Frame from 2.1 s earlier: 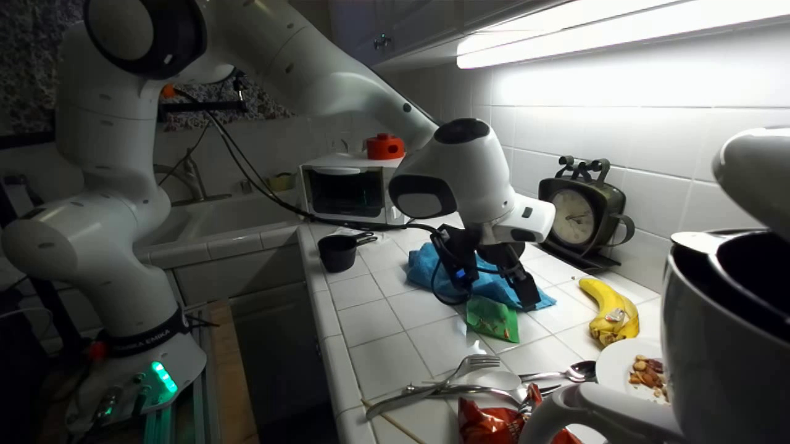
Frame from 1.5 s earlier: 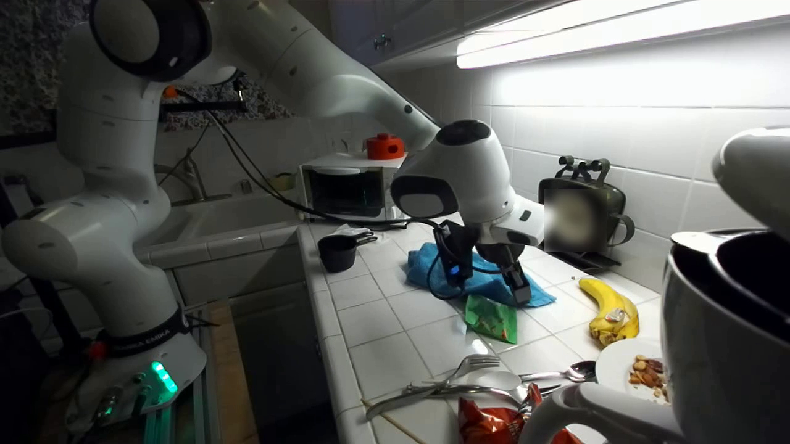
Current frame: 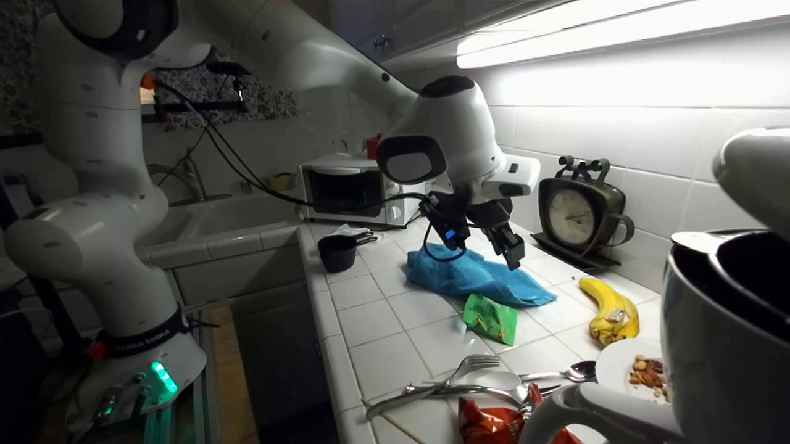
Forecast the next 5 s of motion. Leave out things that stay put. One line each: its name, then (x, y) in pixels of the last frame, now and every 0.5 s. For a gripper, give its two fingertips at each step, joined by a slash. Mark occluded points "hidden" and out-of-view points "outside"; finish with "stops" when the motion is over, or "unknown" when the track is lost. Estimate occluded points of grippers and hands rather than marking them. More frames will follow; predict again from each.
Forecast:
blue towel: (474, 277) (474, 277) (474, 277) (473, 277) (472, 272) (460, 265) (442, 256) (429, 251) (422, 250) (414, 249) (403, 250)
gripper: (514, 268)/(501, 255) (526, 291)/(505, 262) (521, 305)/(507, 273) (516, 300)/(509, 283) (511, 286)/(510, 284) (504, 254)/(503, 253) (480, 234)/(479, 233) (458, 229)/(456, 228) (452, 221)/(449, 220) (431, 222)/(429, 222) (423, 224)/(421, 224)

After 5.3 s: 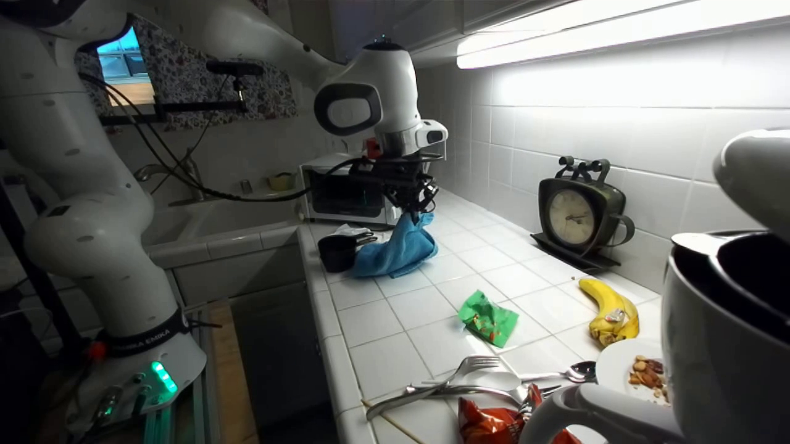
blue towel: (396, 250) (389, 252) (381, 254) (383, 261) (393, 270) stops
gripper: (415, 223)/(413, 223) (400, 232)/(397, 232) (397, 237)/(394, 237) (399, 245)/(382, 244) (394, 244)/(359, 238) (392, 234)/(355, 226) (414, 225)/(380, 216) (444, 259)/(418, 244) (434, 289)/(422, 267) (427, 294)/(419, 270) (423, 296)/(418, 279)

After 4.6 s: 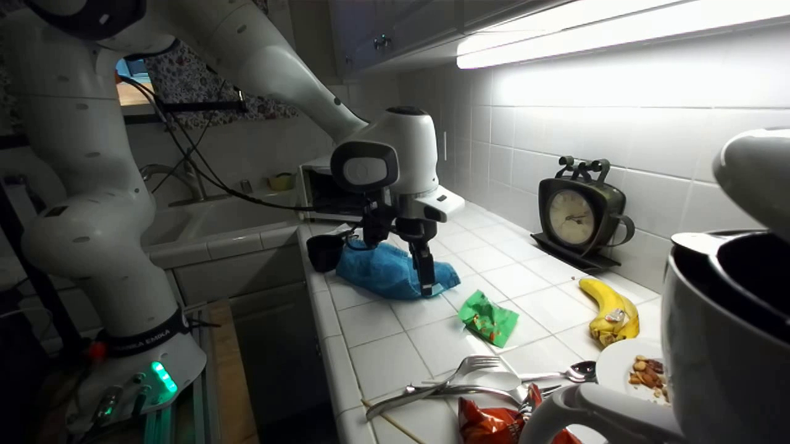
blue towel: (393, 270) (391, 270) (412, 277) (437, 271) (441, 251) (418, 252) (401, 261) (392, 266) (386, 269) (395, 272) (407, 275)
gripper: (426, 294)/(419, 270) (423, 295)/(419, 281) (443, 295)/(442, 293) (470, 273)/(470, 271) (462, 222)/(461, 220) (426, 219)/(425, 218) (400, 232)/(399, 231) (388, 237)/(385, 235) (373, 242)/(369, 231) (367, 239)/(362, 225) (360, 231)/(355, 218)

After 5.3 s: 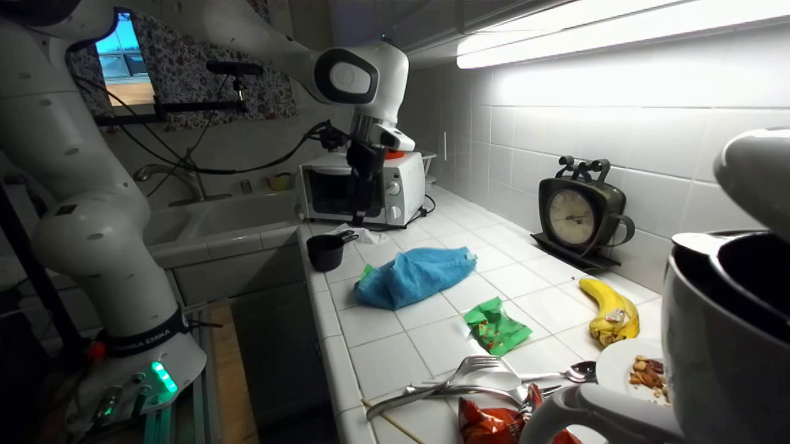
blue towel: (413, 276) (413, 276) (413, 276) (413, 276) (413, 276) (413, 276) (413, 276) (413, 274) (411, 274) (425, 270) (472, 250)
gripper: (357, 226)/(352, 214) (405, 220)/(388, 208) (444, 239)/(416, 230) (461, 252)/(437, 238) (468, 259)/(450, 242) (469, 265)/(453, 247) (465, 267)/(450, 249) (462, 265)/(454, 255) (455, 260)/(453, 258) (467, 250)/(465, 248) (514, 209)/(512, 207)

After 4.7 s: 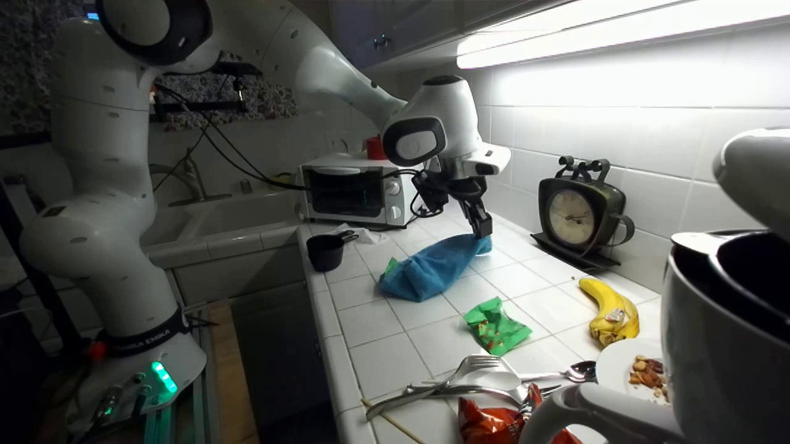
blue towel: (432, 268) (493, 241) (499, 246) (487, 254) (468, 257) stops
gripper: (481, 240)/(479, 238) (525, 194)/(523, 192) (508, 210)/(507, 209) (473, 229)/(472, 228) (446, 252)/(445, 251) (436, 266)/(434, 260) (432, 265)/(428, 252) (423, 254)/(418, 239) (419, 217)/(406, 202) (418, 198)/(401, 184) (419, 197)/(402, 183)

